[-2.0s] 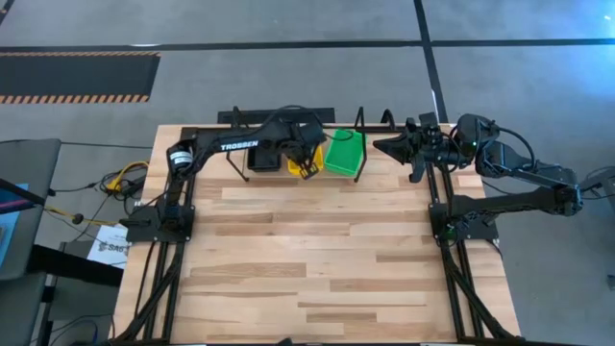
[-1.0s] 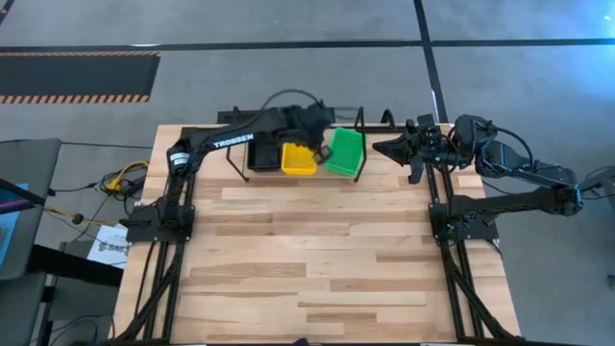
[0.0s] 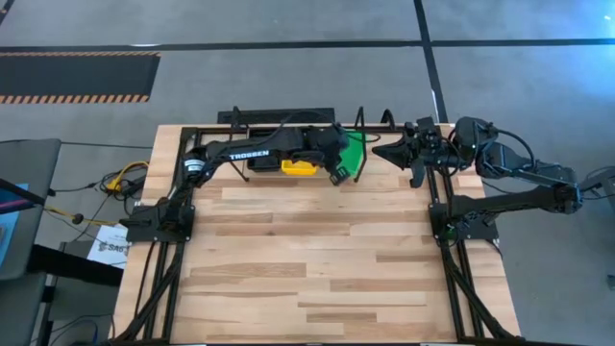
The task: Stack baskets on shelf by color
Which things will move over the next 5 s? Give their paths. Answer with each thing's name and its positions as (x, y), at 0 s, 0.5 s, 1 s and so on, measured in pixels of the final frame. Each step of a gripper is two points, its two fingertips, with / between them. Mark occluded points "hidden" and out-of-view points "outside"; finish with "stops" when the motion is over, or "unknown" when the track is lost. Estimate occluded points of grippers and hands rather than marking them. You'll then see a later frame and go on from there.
robot's left gripper: (339, 158)/(339, 158) (337, 153)/(337, 153) (327, 153)/(327, 153) (269, 127)/(269, 127) (225, 125)/(225, 125) (205, 135)/(205, 135) stops
robot's right gripper: (373, 149)/(373, 149) (379, 143)/(379, 143) (406, 137)/(406, 137) (350, 154)/(350, 154) (331, 144)/(331, 144) (325, 152)/(325, 152) (339, 155)/(339, 155) (329, 163)/(329, 163) (325, 174)/(325, 174) (326, 160)/(326, 160) (328, 146)/(328, 146)

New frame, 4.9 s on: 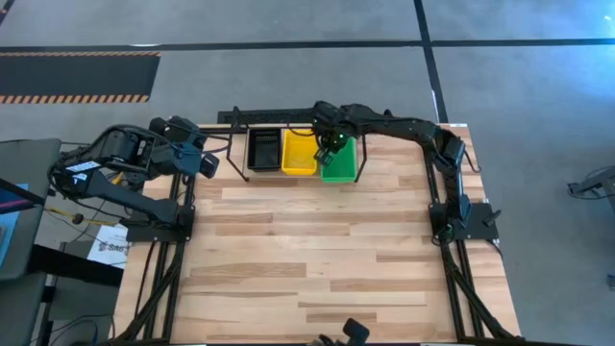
robot's left gripper: (206, 138)/(206, 138) (206, 138)/(206, 138) (206, 138)/(206, 138) (206, 138)/(206, 138) (206, 138)/(206, 138) (208, 148)/(208, 148) (221, 184)/(221, 184) (232, 199)/(232, 199) (233, 205)/(233, 205) (237, 206)/(237, 206) (242, 204)/(242, 204)
robot's right gripper: (327, 149)/(327, 149) (330, 137)/(330, 137) (332, 144)/(332, 144) (340, 158)/(340, 158) (349, 144)/(349, 144) (327, 136)/(327, 136) (356, 117)/(356, 117) (388, 158)/(388, 158) (399, 187)/(399, 187) (410, 191)/(410, 191) (408, 174)/(408, 173)

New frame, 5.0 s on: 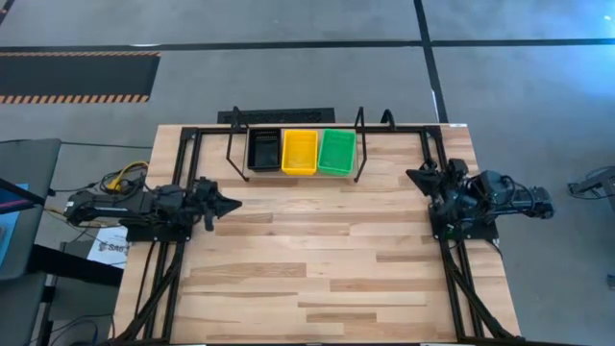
robot's right gripper: (408, 174)/(408, 173) (401, 184)/(400, 182) (402, 201)/(400, 198) (397, 217)/(396, 214) (391, 212)/(390, 209) (389, 203)/(388, 200) (387, 193)/(387, 190) (385, 196)/(385, 193) stops

